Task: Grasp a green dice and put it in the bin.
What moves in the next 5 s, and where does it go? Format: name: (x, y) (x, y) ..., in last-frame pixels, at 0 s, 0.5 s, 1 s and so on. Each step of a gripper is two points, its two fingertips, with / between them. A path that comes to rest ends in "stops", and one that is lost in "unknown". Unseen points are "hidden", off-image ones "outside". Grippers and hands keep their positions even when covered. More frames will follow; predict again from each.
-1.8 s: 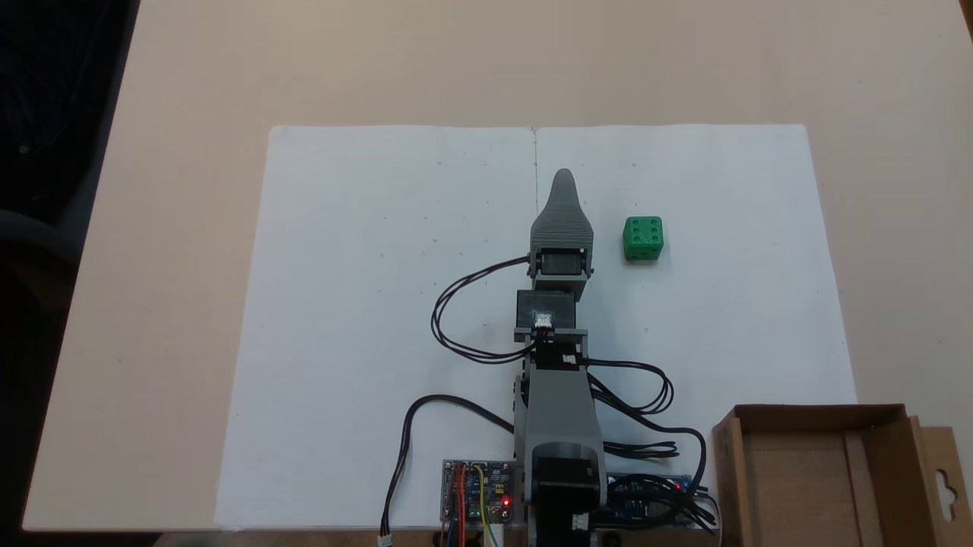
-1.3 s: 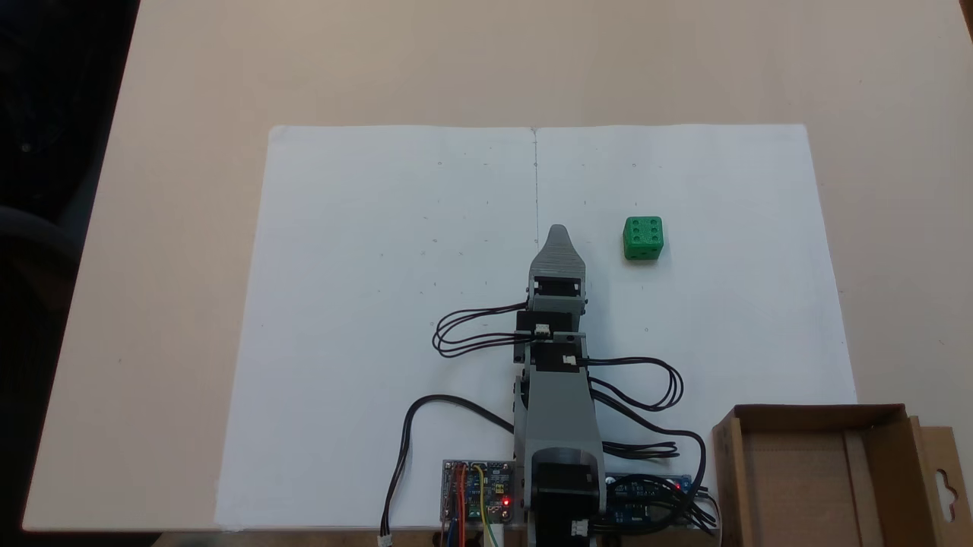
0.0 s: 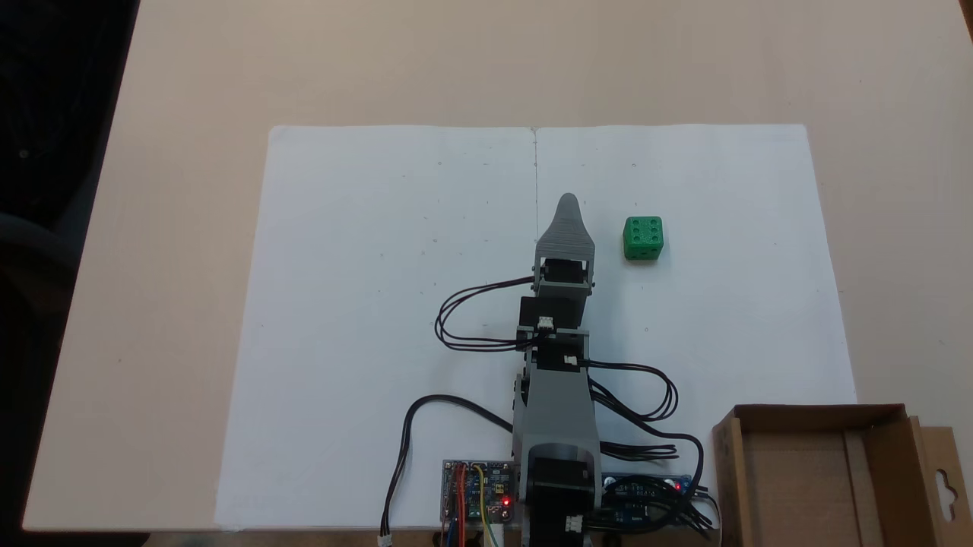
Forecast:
gripper: (566, 189)/(558, 225) (582, 148)/(573, 184) (578, 81)/(568, 135) (608, 184)/(592, 241) (642, 185)/(634, 240) (663, 185)/(657, 238) (667, 184)/(662, 233) (652, 184)/(651, 232) (646, 180)/(646, 228) (644, 184)/(645, 230) (653, 190)/(652, 236)

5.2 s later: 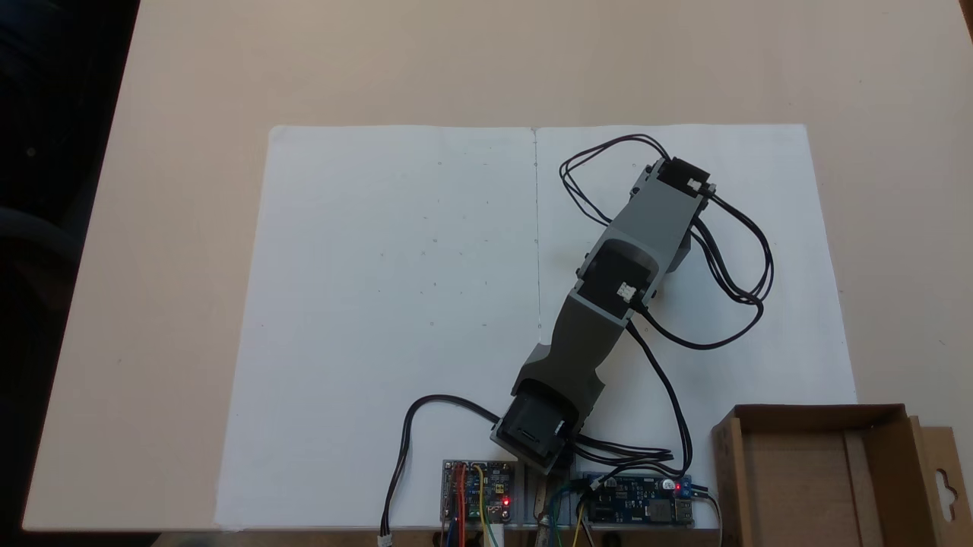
gripper: (655, 194)/(654, 236) (650, 194)/(650, 236) (653, 203)/(652, 237) (648, 205)/(648, 237) (642, 211)/(643, 236) (643, 215)/(643, 239) (736, 173)/(731, 200) (951, 302)/(915, 316) (950, 465)/(911, 465) (920, 451)/(860, 460) outside

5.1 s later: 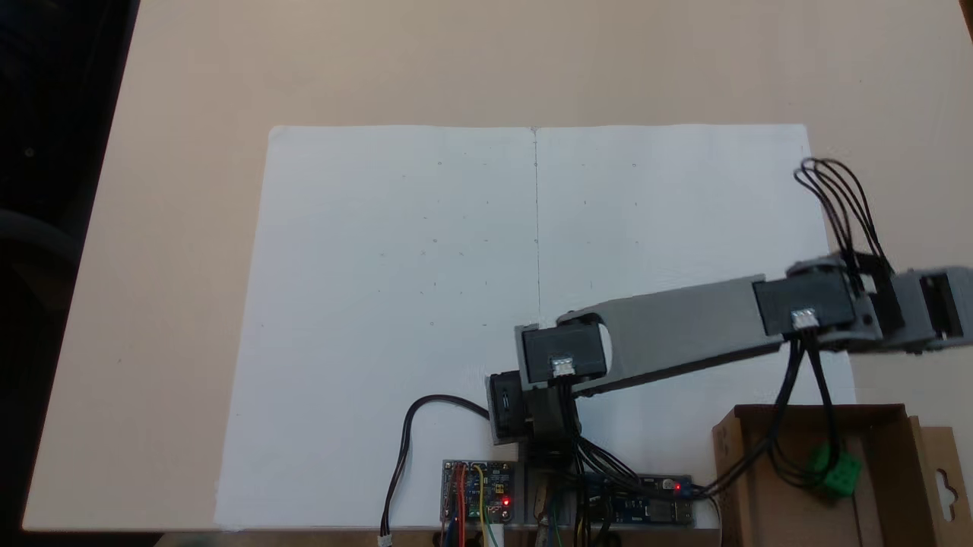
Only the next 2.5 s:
gripper: outside (815, 10)/(767, 64) (557, 115)/(546, 167) (547, 186)/(543, 231) (548, 185)/(545, 220) (553, 170)/(548, 193)

